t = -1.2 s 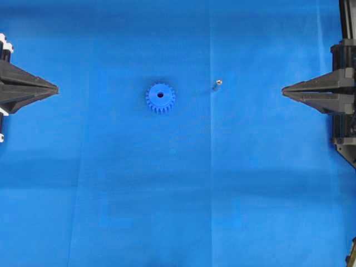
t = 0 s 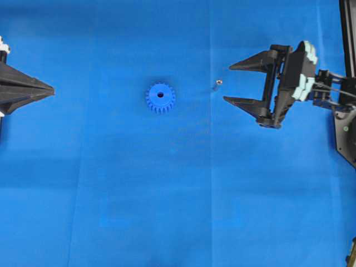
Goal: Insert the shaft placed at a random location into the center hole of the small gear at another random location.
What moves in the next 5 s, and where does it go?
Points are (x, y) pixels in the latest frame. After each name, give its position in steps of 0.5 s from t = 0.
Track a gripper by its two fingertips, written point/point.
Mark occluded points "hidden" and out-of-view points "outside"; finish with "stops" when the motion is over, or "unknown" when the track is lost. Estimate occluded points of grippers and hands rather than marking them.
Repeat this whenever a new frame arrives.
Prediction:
small metal shaft: (217, 85) (217, 85) (217, 85) (217, 82) (217, 79) (206, 78) (176, 80) (160, 81) stops
robot's right gripper: (226, 93)/(233, 63) (214, 93)/(224, 68) (216, 82)/(220, 72) (218, 80)/(219, 77) (217, 72)/(218, 69) (212, 70)/(213, 67) (170, 73)/(172, 70) (154, 74)/(155, 70) (155, 80)/(156, 76) (154, 78)/(155, 75) (153, 73)/(154, 70)

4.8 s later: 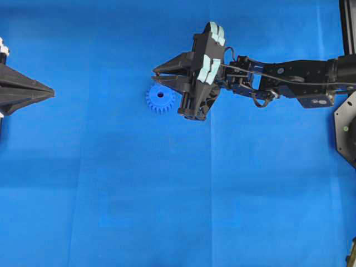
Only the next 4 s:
small metal shaft: (158, 78) (158, 86) (158, 90) (159, 93) stops
robot's right gripper: (154, 70)/(155, 67) (153, 80)/(154, 77) (154, 82)/(155, 79) (155, 87)/(156, 84) (156, 88)/(157, 85) (155, 96)/(160, 81) (150, 95)/(160, 64) (156, 89)/(165, 57) (156, 89)/(166, 57)

